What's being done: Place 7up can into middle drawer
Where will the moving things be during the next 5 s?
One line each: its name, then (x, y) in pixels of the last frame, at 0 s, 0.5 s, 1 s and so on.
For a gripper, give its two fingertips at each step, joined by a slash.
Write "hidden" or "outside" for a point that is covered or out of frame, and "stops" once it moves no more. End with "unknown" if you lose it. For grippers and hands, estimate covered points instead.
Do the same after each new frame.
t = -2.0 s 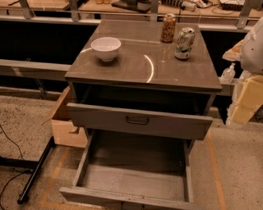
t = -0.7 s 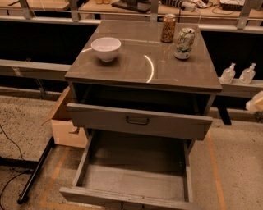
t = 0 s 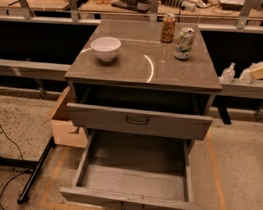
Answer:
robot gripper: (243, 77)/(242, 74) (236, 70)/(236, 66) (218, 52)/(219, 48) (196, 44)/(198, 40) (185, 45)/(188, 40) (178, 46)/(183, 41) (178, 48)/(182, 42) (175, 48)/(181, 42) (169, 49)/(179, 41) (168, 48)/(182, 41) (171, 47)/(183, 41)

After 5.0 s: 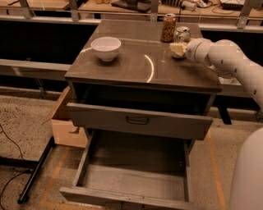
7up can: (180, 42) (191, 41) (202, 44) (209, 48) (207, 53) (207, 74) (200, 94) (192, 110) (189, 113) (173, 134) (154, 153)
robot gripper: (171, 47)/(183, 41) (180, 46)/(193, 40) (190, 49)/(200, 42) (196, 54)/(204, 46) (195, 60)/(203, 50) (194, 82)/(203, 70) (189, 106)/(198, 89) (183, 122)/(191, 103) (180, 126)/(189, 107) (163, 147)/(171, 127) (144, 165)/(153, 146)

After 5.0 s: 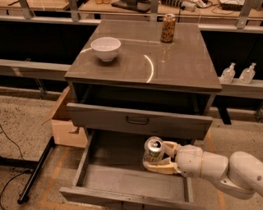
7up can: (154, 153) (153, 154) (149, 154) (143, 154) (135, 155) (130, 158) (126, 161) stops
robot gripper: (144, 165)/(153, 146) (144, 165)/(152, 146) (141, 164)/(149, 146) (136, 162)/(143, 146) (129, 164)/(136, 148) (125, 167)/(131, 151) (122, 171)/(127, 153) (121, 172)/(125, 155) (121, 172)/(126, 155) (121, 170)/(127, 154) (127, 167)/(134, 153)

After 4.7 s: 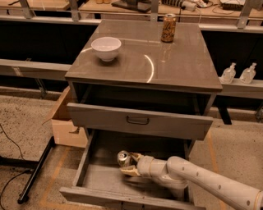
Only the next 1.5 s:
7up can: (125, 162) (127, 163) (129, 165) (130, 166)
robot gripper: (120, 170)/(128, 153) (131, 166)/(137, 153) (141, 162)/(147, 153) (148, 159)/(153, 153)

